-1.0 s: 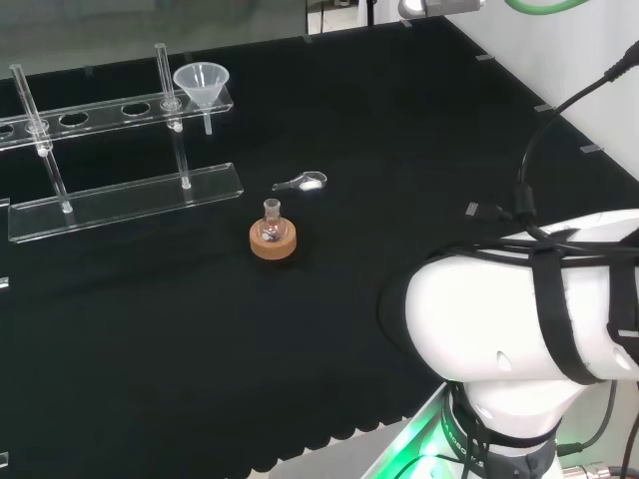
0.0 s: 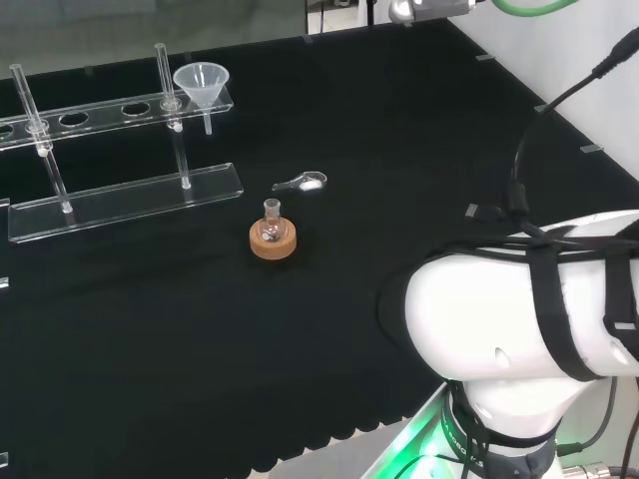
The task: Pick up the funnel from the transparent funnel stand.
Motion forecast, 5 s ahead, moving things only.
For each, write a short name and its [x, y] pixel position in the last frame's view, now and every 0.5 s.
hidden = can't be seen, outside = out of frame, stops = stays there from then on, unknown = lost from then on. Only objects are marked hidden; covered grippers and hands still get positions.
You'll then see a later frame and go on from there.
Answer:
robot's hand: outside outside outside outside outside [184, 16] [168, 40] [173, 55] [174, 57] [173, 64] [175, 71]

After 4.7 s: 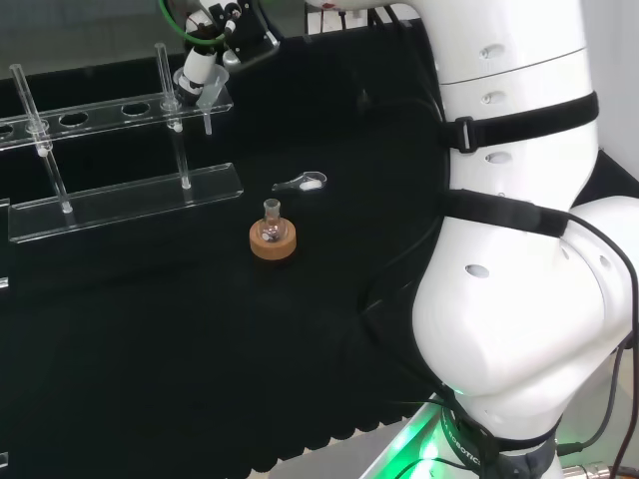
robot's hand: [173, 66] [177, 74] [181, 79] [190, 74] [196, 71] [182, 61] [165, 65] [168, 75] [172, 75] [179, 73] [177, 81]

